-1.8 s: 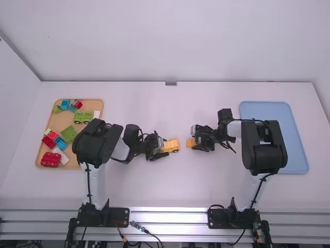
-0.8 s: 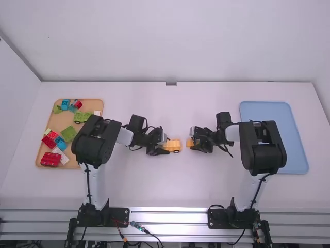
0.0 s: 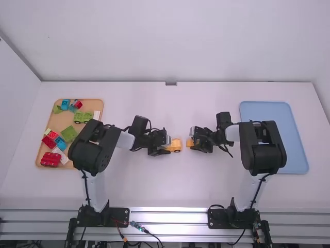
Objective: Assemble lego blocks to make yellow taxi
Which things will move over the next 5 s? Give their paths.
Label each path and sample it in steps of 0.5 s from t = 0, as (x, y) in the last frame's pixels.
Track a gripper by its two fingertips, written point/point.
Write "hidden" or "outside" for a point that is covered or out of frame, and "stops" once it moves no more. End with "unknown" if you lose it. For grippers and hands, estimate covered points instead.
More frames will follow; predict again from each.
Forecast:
yellow lego roof block: (191, 143) (191, 143) (191, 143) (191, 143) (192, 143) (192, 144) (191, 144) (190, 142) (184, 141) (179, 140) (175, 139)
robot's right gripper: (191, 147)/(192, 138) (191, 148)/(192, 138) (191, 148)/(192, 138) (191, 147)/(192, 138) (191, 148)/(192, 139) (191, 147)/(192, 139) (191, 146)/(192, 141) (190, 144)/(190, 139) (185, 140)/(184, 135) (175, 142)/(175, 137) (173, 143)/(173, 138)

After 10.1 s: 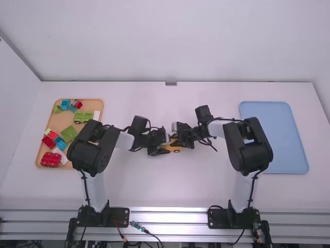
yellow lego car base: (172, 146) (175, 148) (173, 147) (173, 147) (173, 147) (173, 147) (172, 147) (172, 147) (171, 147) (173, 145) (199, 139)
yellow lego roof block: (175, 141) (178, 144) (176, 143) (176, 143) (176, 143) (176, 143) (175, 143) (175, 143) (174, 143) (175, 141) (201, 137)
robot's left gripper: (168, 140)/(169, 151) (171, 141)/(172, 153) (169, 141)/(170, 152) (169, 141)/(170, 152) (169, 138)/(170, 156) (158, 132)/(162, 151) (146, 126)/(152, 145) (145, 123)/(152, 143) stops
robot's right gripper: (172, 145)/(171, 140) (175, 146)/(175, 141) (172, 145)/(172, 140) (176, 151)/(177, 133) (180, 145)/(181, 126) (185, 143)/(189, 125) (178, 150)/(181, 132) (173, 154)/(173, 136) (168, 154)/(167, 137) (169, 149)/(169, 139) (186, 127)/(190, 118)

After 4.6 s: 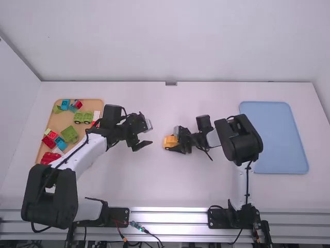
yellow lego car base: (173, 143) (206, 138) (238, 133) (262, 129) (255, 129) (255, 131) (255, 131) hidden hidden hidden (255, 131)
yellow lego roof block: (175, 139) (208, 136) (240, 133) (264, 131) (258, 130) (259, 132) (259, 133) hidden hidden hidden (259, 133)
robot's left gripper: (145, 122)/(151, 142) (145, 122)/(151, 142) (145, 122)/(151, 142) (145, 122)/(151, 142) (145, 122)/(151, 142) (145, 119)/(152, 139) (127, 107)/(144, 119) (99, 96)/(124, 100) (94, 115)/(112, 116) (103, 136)/(113, 136) (109, 149)/(112, 149)
robot's right gripper: (169, 148)/(169, 138) (196, 120)/(202, 111) (256, 119)/(268, 117) (252, 128)/(263, 127) (245, 127)/(262, 125) (247, 127)/(265, 127) (241, 110)/(262, 106) (225, 96)/(248, 86) (217, 113)/(234, 107) (229, 131)/(240, 130) (230, 149)/(233, 149)

